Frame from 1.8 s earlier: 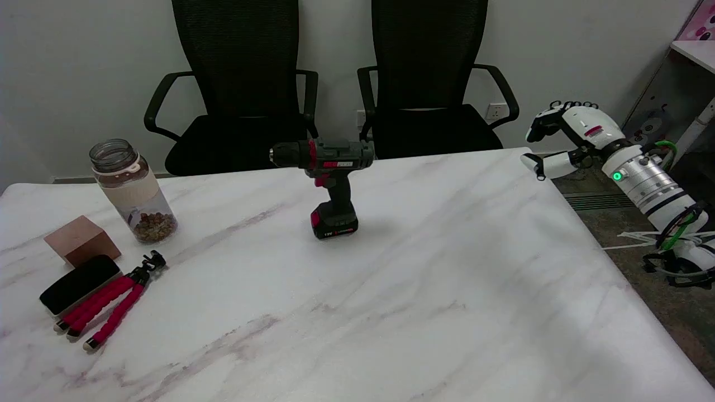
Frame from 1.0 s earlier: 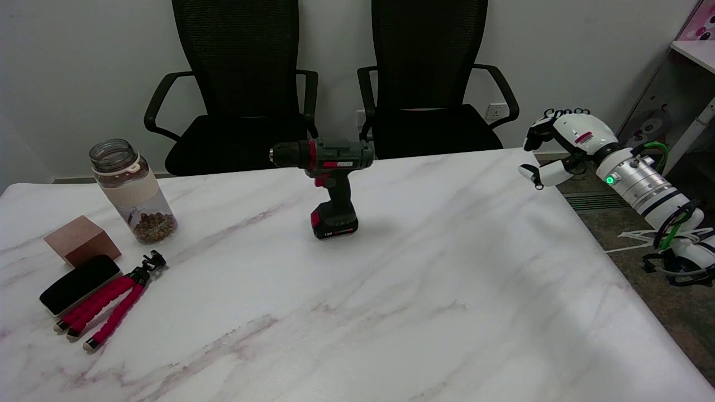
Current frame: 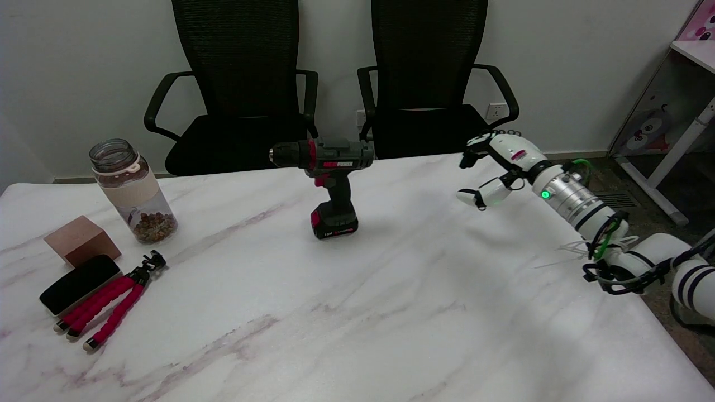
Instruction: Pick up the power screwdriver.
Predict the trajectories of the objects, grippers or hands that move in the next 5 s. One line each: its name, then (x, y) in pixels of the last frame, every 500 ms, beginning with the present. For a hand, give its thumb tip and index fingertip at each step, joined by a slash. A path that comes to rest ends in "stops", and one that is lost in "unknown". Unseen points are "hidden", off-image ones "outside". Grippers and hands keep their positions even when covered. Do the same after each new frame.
white five-fingered robot hand: (457, 193)/(461, 166) (423, 198)/(429, 171) (403, 204)/(405, 171) (385, 209)/(383, 171) (378, 210)/(373, 169) (371, 210)/(364, 168) (363, 204)/(357, 168) (357, 199)/(349, 167) (351, 193)/(342, 166) (347, 194)/(338, 166) (342, 194)/(333, 166)

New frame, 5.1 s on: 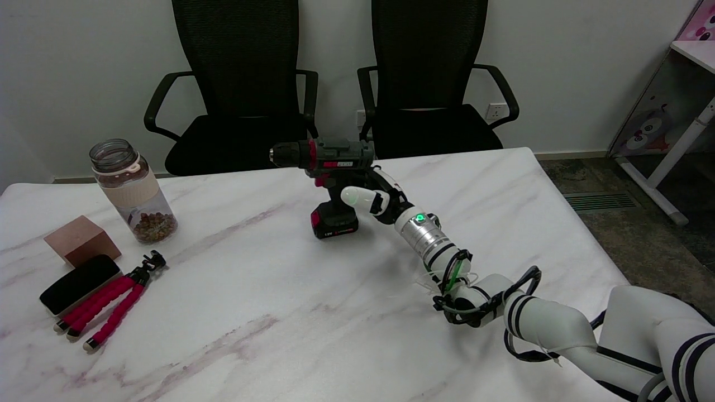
black and red power screwdriver: (327, 183) (327, 183) (327, 183) (327, 183) (327, 184) (327, 187) (326, 189) (324, 189) (324, 187) (326, 179) (329, 168)
white five-fingered robot hand: (341, 194)/(332, 166) (338, 192)/(327, 165) (336, 190)/(324, 164) (333, 188)/(320, 162) (329, 186)/(315, 159) (321, 182)/(309, 151) (320, 187)/(305, 149) (315, 193)/(304, 154) (303, 193)/(305, 165) (302, 185)/(308, 169) (309, 169)/(311, 162)

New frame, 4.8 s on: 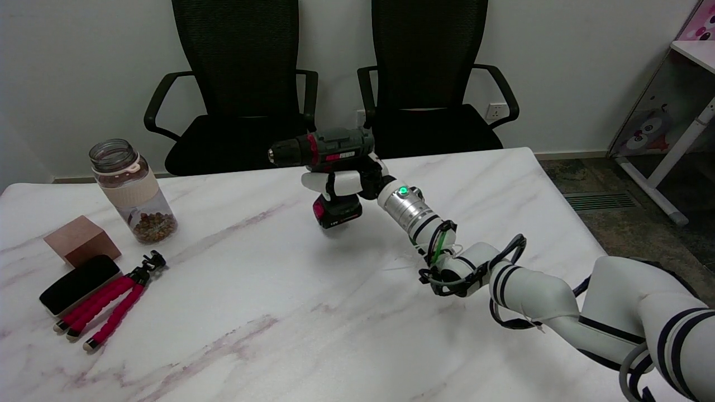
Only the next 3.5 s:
black and red power screwdriver: (327, 173) (332, 161) (336, 149) (336, 138) (334, 130) (334, 126) (333, 123) (333, 121)
white five-fingered robot hand: (302, 179)/(309, 166) (320, 154)/(312, 157) (339, 130)/(315, 147) (336, 120)/(316, 137) (321, 118)/(316, 129) (319, 114)/(316, 125) (317, 110)/(316, 122) (316, 108)/(316, 119)

